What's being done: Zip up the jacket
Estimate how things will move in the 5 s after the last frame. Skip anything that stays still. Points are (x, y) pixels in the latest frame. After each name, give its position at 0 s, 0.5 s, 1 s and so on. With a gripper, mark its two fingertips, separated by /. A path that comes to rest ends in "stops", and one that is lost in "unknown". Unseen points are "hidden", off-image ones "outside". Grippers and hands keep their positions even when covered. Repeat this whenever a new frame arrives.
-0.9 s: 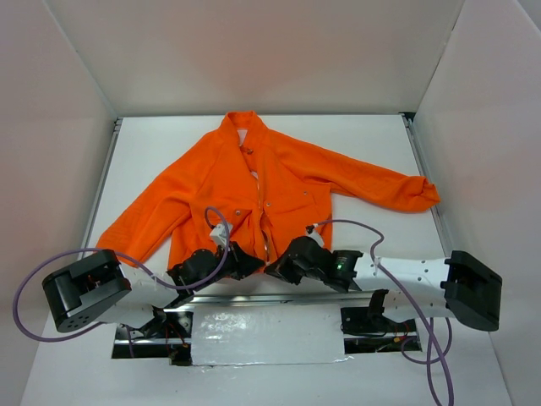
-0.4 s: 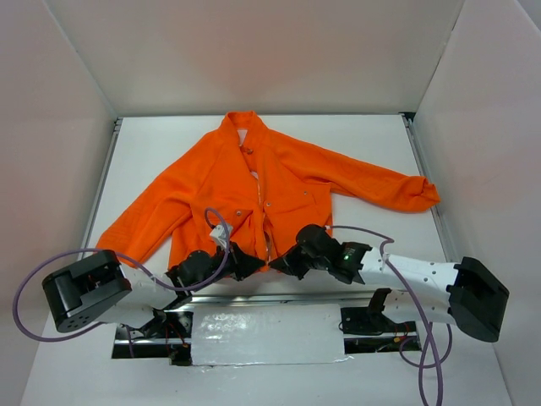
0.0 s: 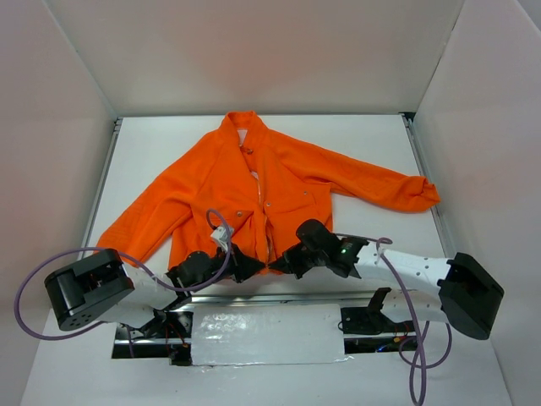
orange jacket: (257, 195) (257, 195) (258, 196) (260, 199) (260, 201) (263, 203) (284, 195) (291, 188) (298, 185) (297, 192) (295, 194)
robot's left gripper: (264, 263)/(264, 263) (264, 265)/(265, 265) (265, 264)/(266, 265) (268, 268)/(268, 268) (264, 269)/(265, 270) (260, 271)/(260, 271) (254, 262)/(255, 262) (250, 259)/(250, 259) (244, 251)/(244, 250) (240, 261)/(240, 260) (231, 265)/(231, 265)
robot's right gripper: (270, 266)/(270, 266) (270, 264)/(270, 264) (271, 247)/(271, 247) (275, 219)/(275, 219) (269, 175)/(269, 175) (279, 141)/(279, 141) (314, 97)/(314, 97) (337, 96)/(337, 96) (364, 84)/(364, 84) (370, 118)/(370, 118) (365, 153)/(365, 153)

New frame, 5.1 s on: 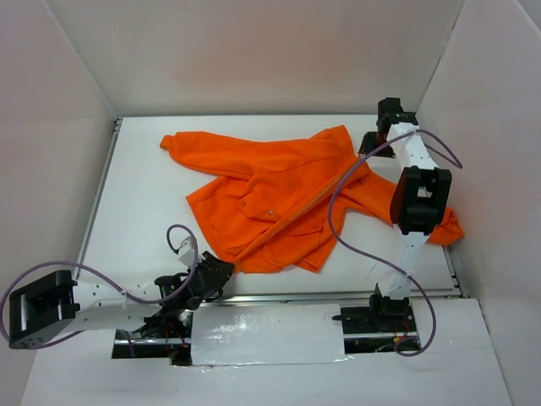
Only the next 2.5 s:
robot's left gripper: (227, 267)/(232, 264) (212, 256)/(236, 248) (143, 204)/(168, 183) (88, 222)/(117, 199) (97, 238)/(128, 218) (99, 237)/(131, 218)
robot's right gripper: (363, 152)/(363, 153) (377, 67)/(379, 96) (341, 134)/(362, 146) (368, 214)/(395, 218) (381, 224)/(410, 228) (381, 222)/(410, 227)

